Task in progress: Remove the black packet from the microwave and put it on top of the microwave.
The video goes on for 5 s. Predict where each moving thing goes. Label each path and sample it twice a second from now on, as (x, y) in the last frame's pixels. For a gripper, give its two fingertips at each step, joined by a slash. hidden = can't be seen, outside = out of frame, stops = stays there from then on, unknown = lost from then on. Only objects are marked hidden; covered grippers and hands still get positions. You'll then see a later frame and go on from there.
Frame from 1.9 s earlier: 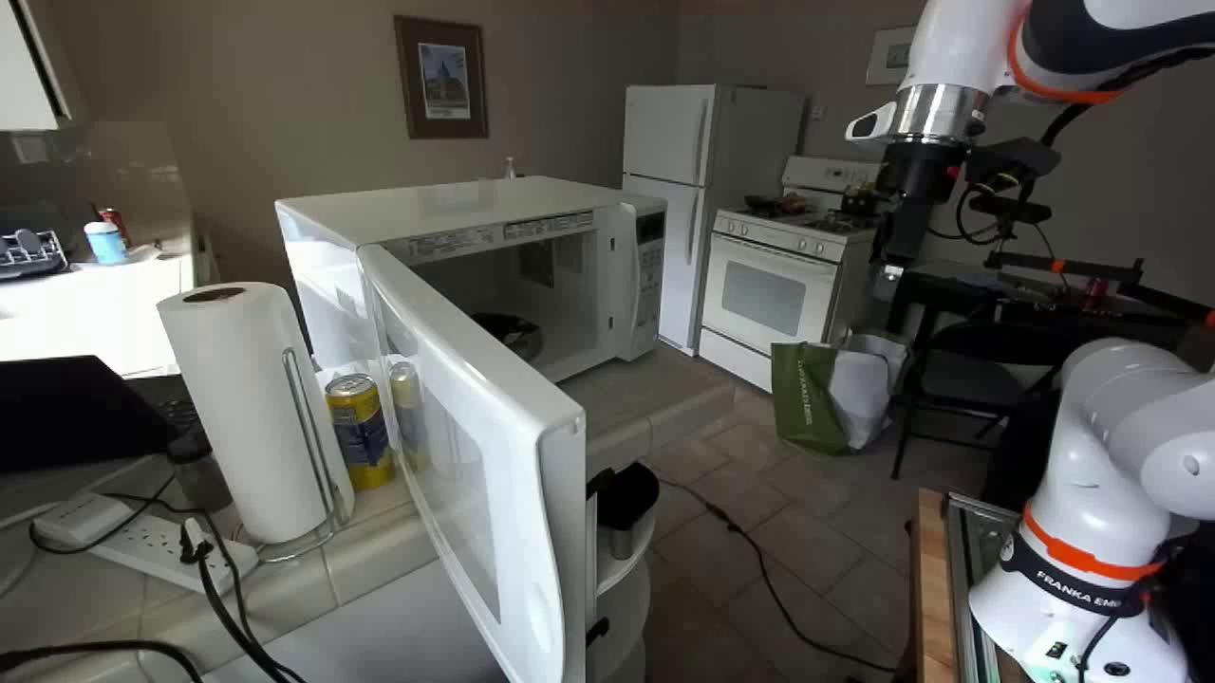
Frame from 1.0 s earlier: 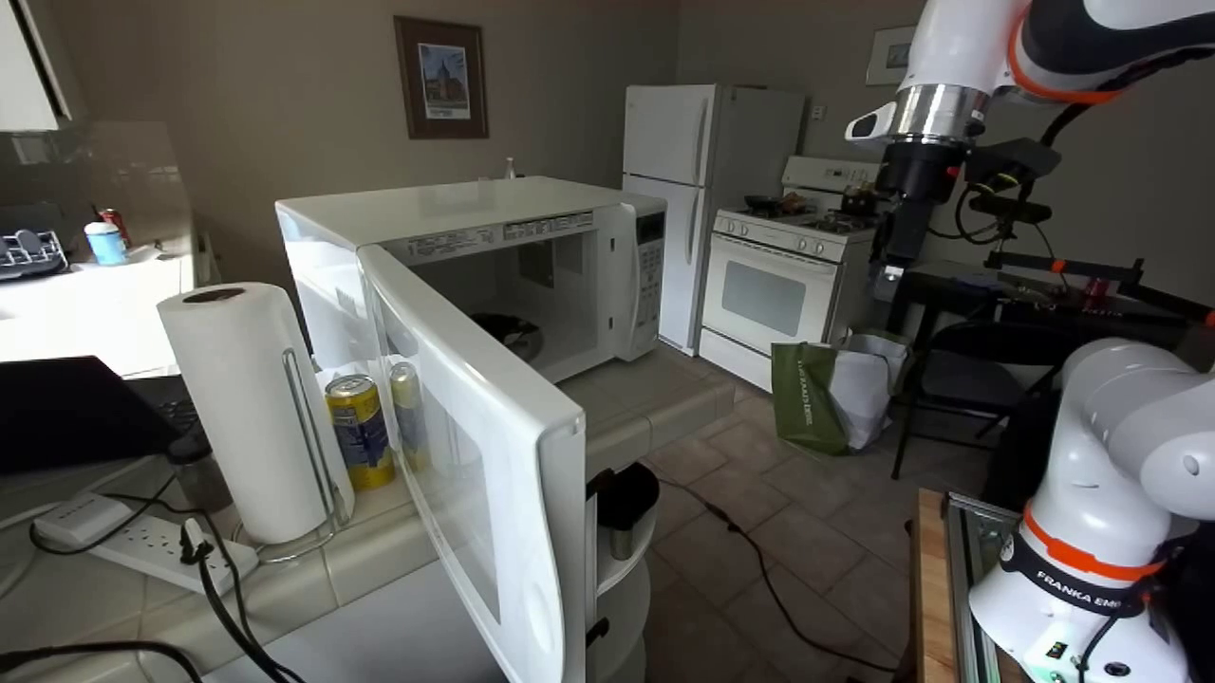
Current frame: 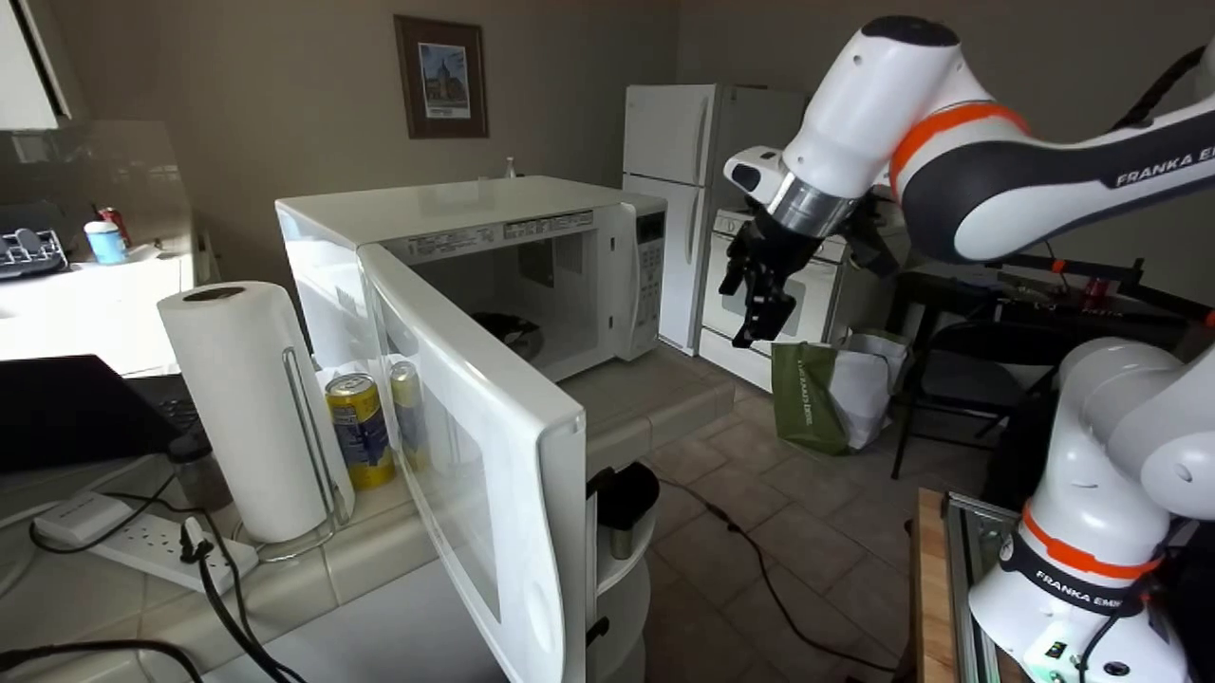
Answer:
gripper: (724, 295)/(738, 344) (650, 300)/(670, 357) (621, 281)/(638, 338) (618, 281)/(635, 338) (613, 273)/(628, 331) (583, 289)/(597, 343) (546, 319)/(562, 370) (522, 311)/(537, 358) (514, 319)/(521, 342) (505, 331)/(508, 339) (496, 329)/(505, 350)

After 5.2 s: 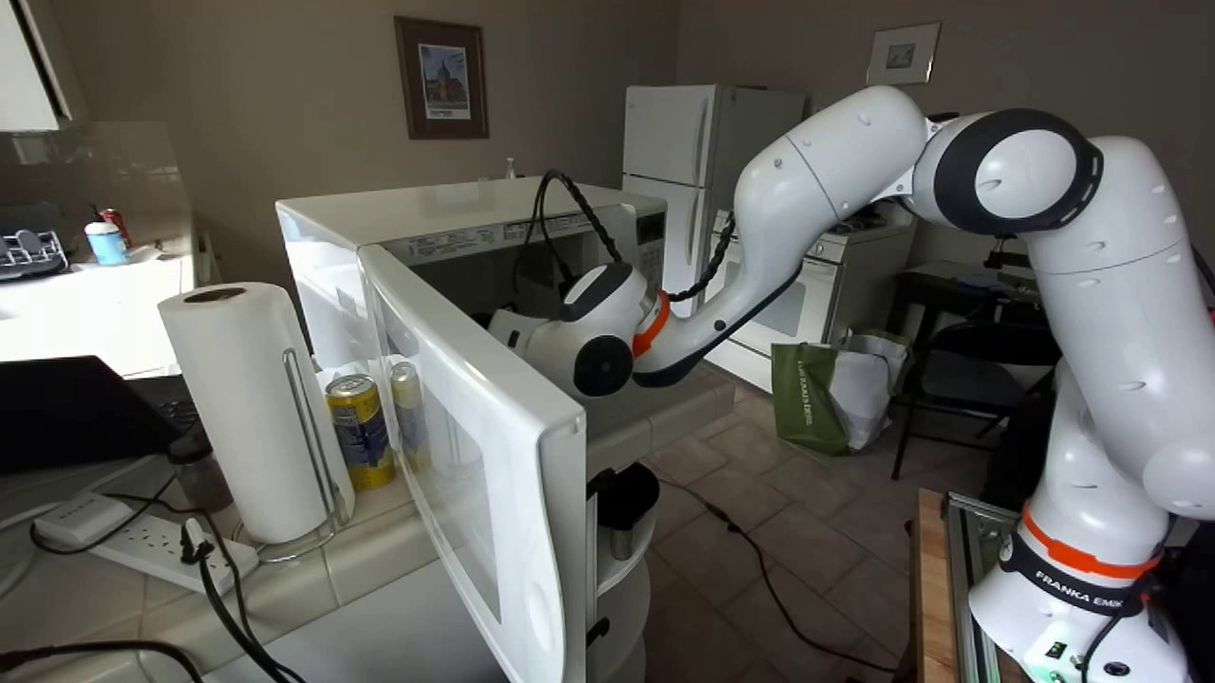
black snack packet: (501, 338) (501, 338) (501, 338) (501, 338) hidden hidden (529, 332) (554, 324) (581, 294) (598, 249) (603, 197)
gripper: (497, 330)/(506, 349) (502, 330)/(507, 340) (498, 327)/(508, 347) (493, 322)/(504, 344) (498, 337)/(498, 337) (514, 346)/(514, 347) (540, 311)/(540, 312) (571, 288)/(571, 289) (605, 263)/(605, 264) (625, 201)/(625, 202) (633, 145)/(633, 146)

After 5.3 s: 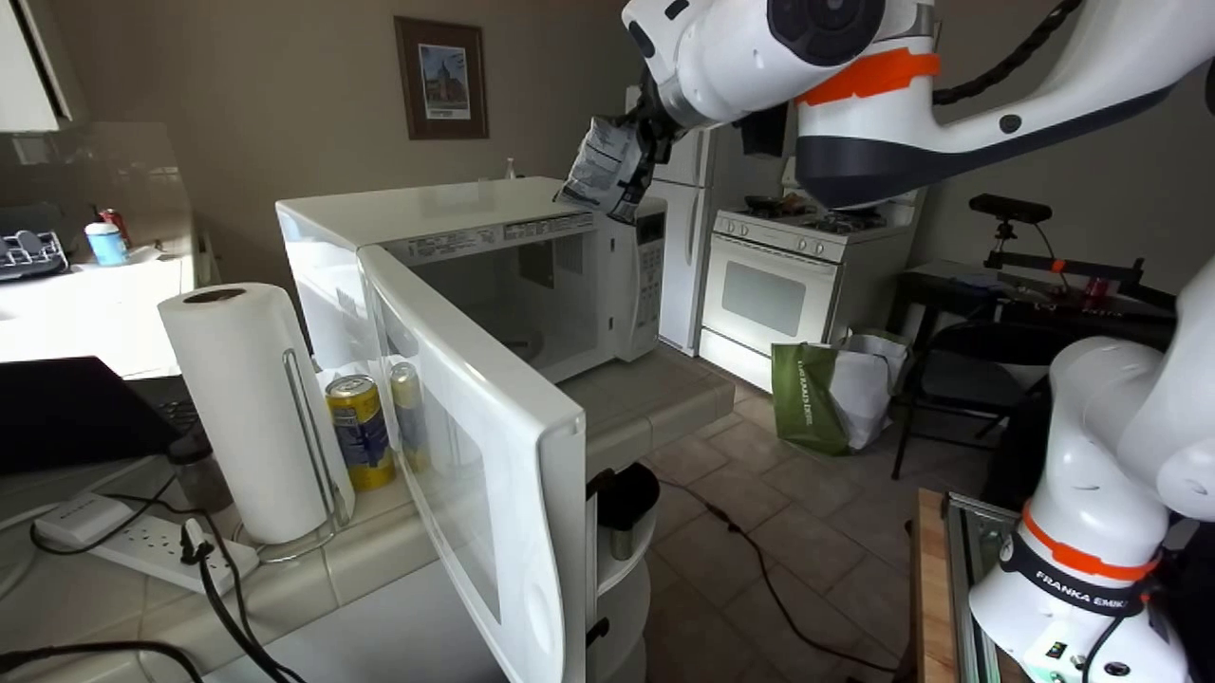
black snack packet: (606, 169) (580, 129) (530, 137) (500, 147) (487, 157) (483, 165) (482, 176) (489, 184) stops
gripper: (634, 113)/(634, 114) (602, 67)/(602, 68) (542, 82)/(542, 82) (513, 96)/(513, 97) (495, 110)/(495, 110) (490, 132)/(491, 133) (493, 144)/(494, 154) (495, 147)/(503, 189) (519, 145)/(530, 195) (546, 148)/(551, 182) (607, 166)/(606, 194)

